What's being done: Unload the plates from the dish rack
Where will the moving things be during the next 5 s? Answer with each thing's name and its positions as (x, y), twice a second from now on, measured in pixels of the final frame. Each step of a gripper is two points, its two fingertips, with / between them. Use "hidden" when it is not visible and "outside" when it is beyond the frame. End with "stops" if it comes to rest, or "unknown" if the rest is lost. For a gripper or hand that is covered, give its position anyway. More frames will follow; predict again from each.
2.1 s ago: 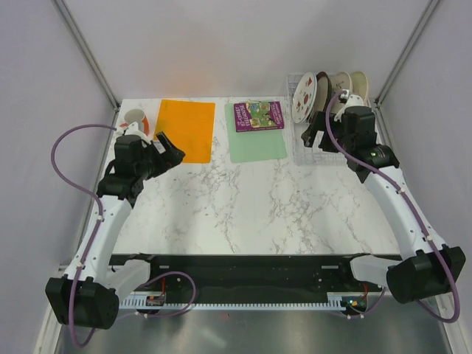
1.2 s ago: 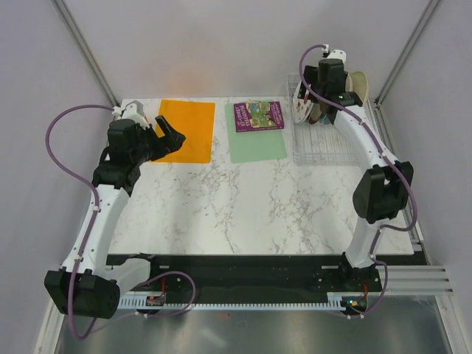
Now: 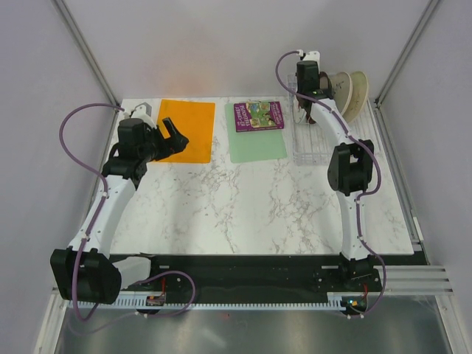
white watermelon-pattern plate: (303, 97) (296, 96) (288, 96) (262, 125) (230, 156) (215, 158) (213, 166) (199, 185) (193, 182) (191, 182) (190, 186)
robot's left gripper: (165, 147)/(187, 140) (165, 149)/(186, 141) (167, 150)/(188, 142) (172, 162)/(191, 154) (180, 171)/(196, 163) (191, 166)/(199, 162) (194, 167)/(195, 167) (180, 190)/(181, 189) (176, 182)/(177, 181) (168, 202)/(177, 194) (157, 209)/(174, 196)
robot's right gripper: (311, 89)/(313, 89) (306, 87)/(308, 87) (328, 61)/(331, 61) (276, 136)/(278, 136) (246, 146)/(247, 146) (231, 148)/(232, 149) (228, 156)/(237, 159) (243, 147)/(256, 149) (256, 146)/(269, 149) (263, 147)/(277, 150) (286, 129)/(307, 131)

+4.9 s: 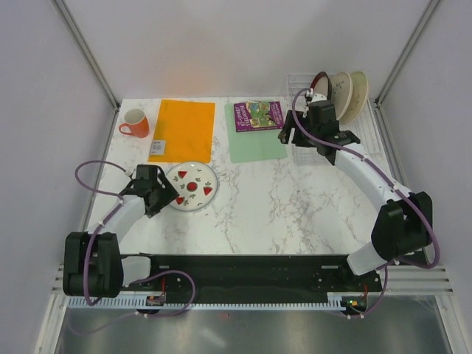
dark red-rimmed plate: (319, 97) (319, 97) (319, 97) (317, 97) (315, 97) (313, 97) hidden (273, 126) (240, 148) (225, 154) (223, 158)
robot's left gripper: (159, 209)/(175, 196) (152, 169)/(172, 157) (164, 169)/(183, 161) (166, 168)/(185, 160) (165, 167)/(184, 159) (164, 168)/(183, 159) (165, 168)/(184, 160) (172, 173)/(190, 166) (179, 176)/(194, 169) (179, 173)/(194, 166) (175, 172)/(190, 166)
robot's right gripper: (280, 136)/(299, 138) (315, 93)/(340, 94) (321, 98)/(342, 97) (327, 94)/(333, 94) (324, 90)/(327, 90) (326, 89)/(329, 89) (346, 77)/(350, 77) (290, 118)/(293, 118) (258, 142)/(260, 143) (241, 150)/(242, 151) (243, 152)/(245, 152)

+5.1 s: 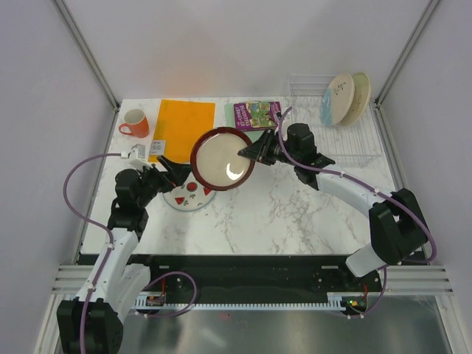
white watermelon-pattern plate: (190, 186) (190, 186) (190, 186) (190, 186) (195, 186) (200, 186) stops
dark red-rimmed plate: (223, 159) (208, 173) (202, 181) (197, 188) (196, 183) (196, 180) (199, 184) stops
robot's left gripper: (176, 172)/(191, 165) (186, 165)/(186, 165) (178, 170)/(178, 170) (173, 177)/(173, 177) (171, 176)/(171, 176) (171, 176)/(173, 174) (174, 186)/(182, 181) (165, 190)/(183, 178) (166, 165)/(184, 156) (174, 164)/(192, 157) (175, 165)/(193, 158)
robot's right gripper: (240, 153)/(242, 154) (225, 167)/(227, 168) (230, 159)/(241, 161) (251, 147)/(262, 150) (254, 151)/(265, 154) (253, 154)/(265, 157) (255, 154)/(267, 157) (275, 134)/(295, 135) (333, 85)/(357, 89) (346, 85)/(367, 89) (346, 94)/(356, 96)

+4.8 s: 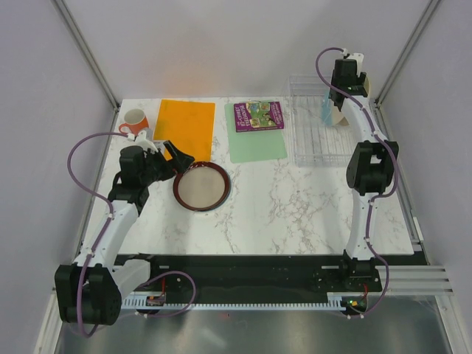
blue and cream plate: (338, 100) (339, 98) (339, 99) (345, 101) (346, 89) (315, 109) (284, 150) (259, 155) (238, 162) (234, 163) (239, 172)
robot's left gripper: (175, 165)/(193, 158) (175, 165)/(193, 158) (174, 166)/(192, 159) (174, 168)/(191, 160) (174, 169)/(192, 161) (181, 176)/(197, 170) (186, 179)/(201, 174) (199, 180)/(212, 177) (206, 178)/(219, 175) (212, 171)/(212, 171) (213, 176)/(214, 175)
robot's right gripper: (341, 94)/(357, 96) (349, 93)/(351, 93) (349, 93)/(352, 94) (357, 91)/(360, 91) (356, 79)/(359, 79) (330, 103)/(333, 104) (302, 146)/(304, 146) (280, 149)/(281, 150) (256, 157)/(258, 158) (256, 161)/(257, 162) (252, 168)/(261, 173)

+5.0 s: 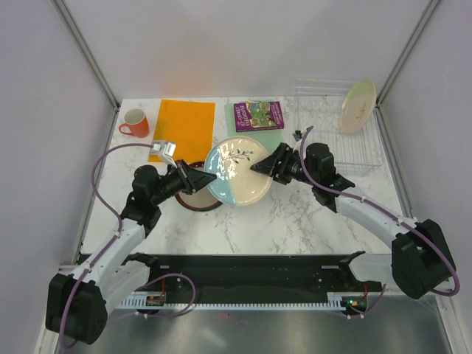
blue and cream plate: (239, 170) (235, 189) (238, 204) (250, 214) (262, 206) (270, 199) (273, 195) (265, 190) (219, 174) (213, 178) (204, 173)
robot's left gripper: (213, 175)/(214, 175) (210, 190)/(211, 190) (213, 202)/(214, 202) (228, 209)/(229, 209) (245, 200)/(246, 200) (250, 190)/(252, 190) (249, 191)/(250, 190) (242, 186)/(244, 186) (200, 174)/(202, 173) (193, 178)/(194, 178) (182, 176)/(184, 176)
robot's right gripper: (252, 167)/(261, 172) (272, 132)/(291, 133) (301, 122)/(325, 125) (317, 120)/(342, 125) (323, 121)/(348, 127) (340, 113)/(366, 120) (341, 113)/(366, 121) (338, 119)/(360, 125) (334, 122)/(355, 128) (330, 127)/(350, 132) (326, 129)/(346, 134)

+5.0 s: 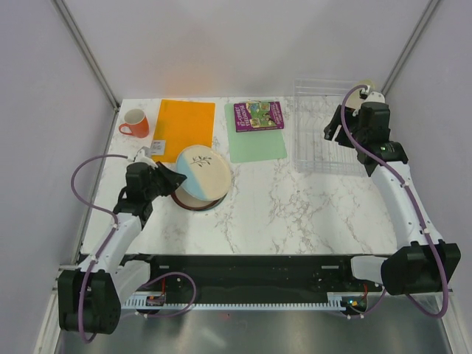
blue and cream plate: (204, 173) (194, 173) (198, 177) (196, 181) stops
green and cream plate: (358, 107) (358, 107) (358, 107) (358, 107) (358, 107) (358, 107) (358, 107) (358, 104) (359, 104) (362, 84) (308, 104)
robot's left gripper: (182, 176)/(184, 176) (175, 179)/(176, 178) (177, 186)/(180, 183) (172, 200)/(182, 191) (160, 170)/(174, 161) (196, 133)/(204, 131) (216, 138)/(220, 137) (215, 138)/(228, 136) (198, 136)/(220, 136) (181, 141)/(205, 138) (201, 137)/(222, 135)
robot's right gripper: (326, 129)/(346, 134) (323, 131)/(343, 136) (322, 131)/(342, 136) (326, 123)/(347, 128) (350, 99)/(375, 105) (367, 94)/(390, 101) (362, 96)/(381, 101) (368, 100)/(369, 100) (368, 98)/(370, 98) (379, 77)/(381, 78) (323, 101)/(325, 101)

